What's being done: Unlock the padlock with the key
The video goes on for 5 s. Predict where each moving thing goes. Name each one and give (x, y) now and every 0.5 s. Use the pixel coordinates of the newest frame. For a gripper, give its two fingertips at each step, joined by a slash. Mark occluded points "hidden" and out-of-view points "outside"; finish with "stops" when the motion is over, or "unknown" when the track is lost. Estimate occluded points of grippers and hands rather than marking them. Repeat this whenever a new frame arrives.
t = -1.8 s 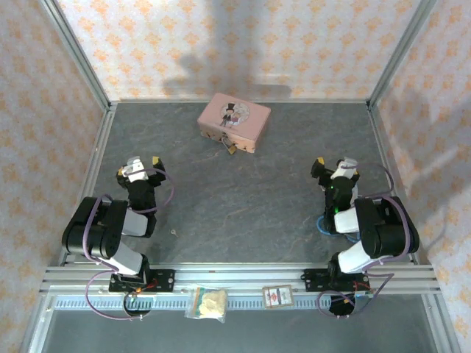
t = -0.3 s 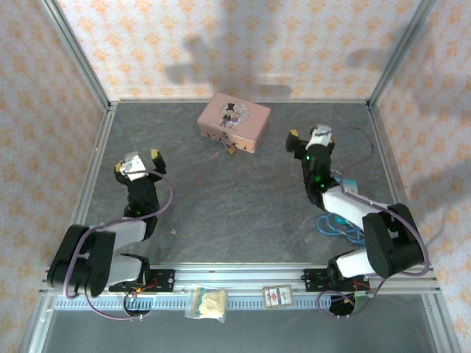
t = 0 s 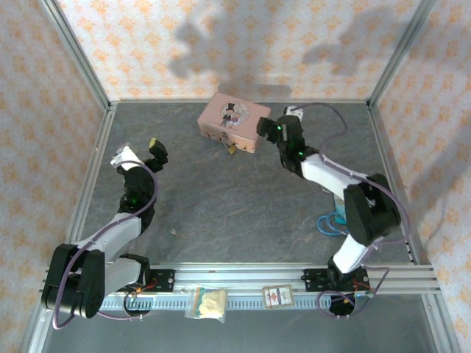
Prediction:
pink suitcase-shaped box: (233, 122) (233, 122) (227, 122) (229, 129) (227, 126) (225, 121) (223, 121) (222, 133) stops
brass padlock: (230, 146) (230, 146) (227, 147) (232, 155) (231, 154) (229, 150) (228, 149) (233, 158) stops
robot's left gripper: (129, 153)/(152, 140) (158, 161)/(175, 150) (168, 169)/(184, 158) (164, 174)/(180, 163) (166, 174)/(182, 164) (165, 174)/(181, 163) (163, 175)/(179, 164) (161, 183)/(178, 171) (163, 202)/(180, 190) (168, 220)/(181, 212) (167, 227)/(176, 222)
robot's right gripper: (265, 121)/(288, 128) (247, 132)/(265, 138) (244, 133)/(255, 134) (250, 145)/(261, 143) (251, 134)/(267, 134) (246, 123)/(263, 128) (239, 115)/(255, 120) (240, 130)/(251, 130) (237, 125)/(249, 126) (242, 122)/(264, 124) (267, 126)/(291, 132)

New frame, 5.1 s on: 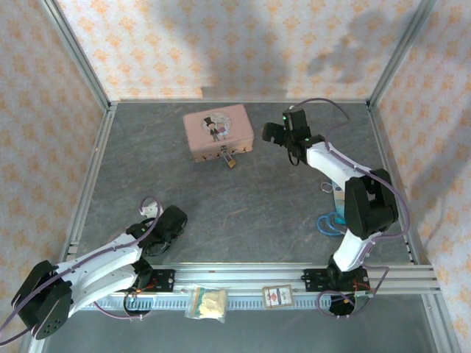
robot's left gripper: (168, 227)/(174, 224) (171, 226)/(171, 226) (170, 225)/(178, 221) (171, 232)/(179, 228) (185, 221)/(185, 221) (234, 201)/(234, 201) (215, 175)/(230, 172) (191, 173)/(214, 164) (183, 178)/(204, 168) (178, 180)/(198, 168) (178, 180)/(197, 167)
robot's right gripper: (269, 131)/(293, 136) (273, 129)/(297, 136) (276, 135)/(300, 141) (278, 140)/(302, 146) (280, 138)/(304, 144) (287, 137)/(313, 143) (268, 166)/(284, 168) (241, 204)/(256, 204) (236, 208)/(251, 208) (234, 209)/(250, 208) (233, 204)/(248, 201)

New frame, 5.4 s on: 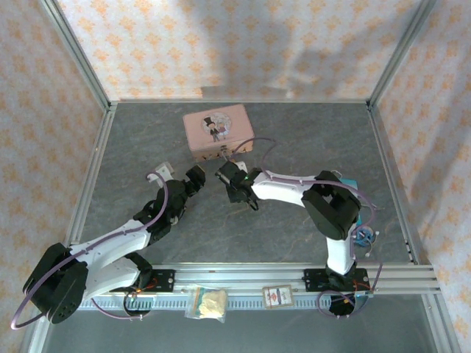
robot's left gripper: (177, 180)/(196, 168) (177, 180)/(196, 167) (178, 179)/(197, 167) (204, 179)/(219, 169) (227, 184)/(227, 165) (240, 178)/(232, 159) (239, 175)/(232, 160) (237, 173)/(232, 162) (234, 168)/(233, 165) (232, 160)/(232, 160) (230, 152)/(230, 152)
robot's right gripper: (235, 193)/(247, 190) (241, 199)/(249, 197) (250, 194)/(250, 194) (250, 173)/(250, 173) (241, 164)/(241, 164) (236, 168)/(236, 168) (238, 172)/(238, 172) (239, 171)/(239, 171) (239, 171)/(239, 171) (243, 166)/(249, 169) (238, 167)/(241, 168)

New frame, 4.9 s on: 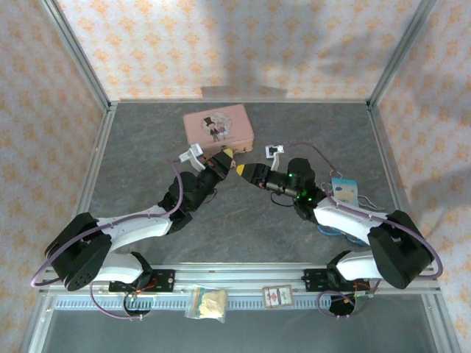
small silver key: (236, 167) (236, 165) (235, 165) (236, 167) (239, 167) (251, 165) (260, 167) (260, 167) (259, 168) (258, 174) (256, 180)
robot's left gripper: (230, 150)/(230, 150) (232, 153)/(232, 153) (234, 153)/(234, 153) (232, 154)/(235, 152) (199, 160)/(208, 151) (214, 170)/(227, 161) (221, 169)/(233, 161) (224, 164)/(234, 158) (229, 155)/(234, 153) (232, 160)/(233, 159) (231, 166)/(232, 166)
robot's right gripper: (238, 169)/(242, 170) (237, 166)/(239, 167) (236, 166)/(237, 167) (236, 166)/(236, 166) (241, 168)/(241, 168) (256, 166)/(256, 166) (264, 169)/(264, 169) (263, 169)/(263, 169) (263, 170)/(263, 170) (262, 176)/(262, 176) (258, 181)/(258, 181)

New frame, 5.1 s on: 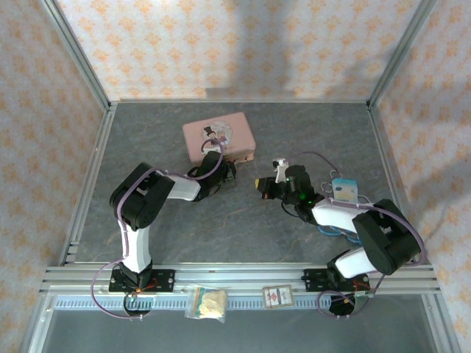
pink suitcase-shaped box: (219, 140) (219, 141) (219, 141) (217, 142) (222, 138) (228, 134) stops
small silver key: (255, 181) (255, 181) (255, 180) (253, 183) (248, 182) (242, 181) (243, 180) stops
robot's left gripper: (230, 167)/(232, 167) (227, 169)/(236, 166) (226, 167)/(231, 165) (232, 166)/(233, 165) (237, 161)/(238, 160) stops
robot's right gripper: (258, 181)/(258, 181) (258, 181)/(258, 181) (258, 180)/(258, 180) (257, 183)/(257, 183) (248, 188)/(248, 188) (244, 183)/(244, 183) stops

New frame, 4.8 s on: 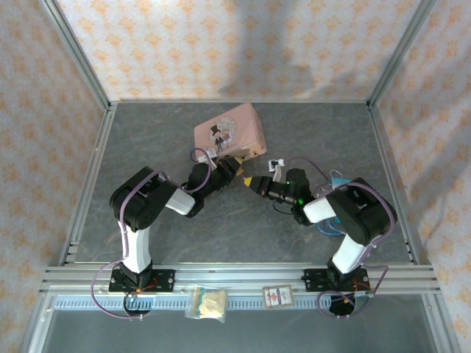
pink suitcase-shaped box: (230, 134) (230, 134) (230, 134) (229, 133) (229, 134) (229, 136) (227, 138) (236, 143) (235, 144) (223, 143) (235, 142)
small silver key: (244, 178) (243, 178) (242, 177) (242, 176) (241, 175) (241, 175) (239, 176) (247, 171) (250, 174) (255, 175) (263, 170)
robot's right gripper: (246, 181)/(246, 181) (245, 182)/(245, 182) (245, 181)/(245, 181) (245, 178)/(245, 178) (243, 177)/(243, 177) (242, 177)/(242, 177) (241, 179)/(241, 179) (247, 169)/(247, 169) (251, 177)/(251, 177) (256, 176)/(256, 176) (273, 169)/(273, 169)

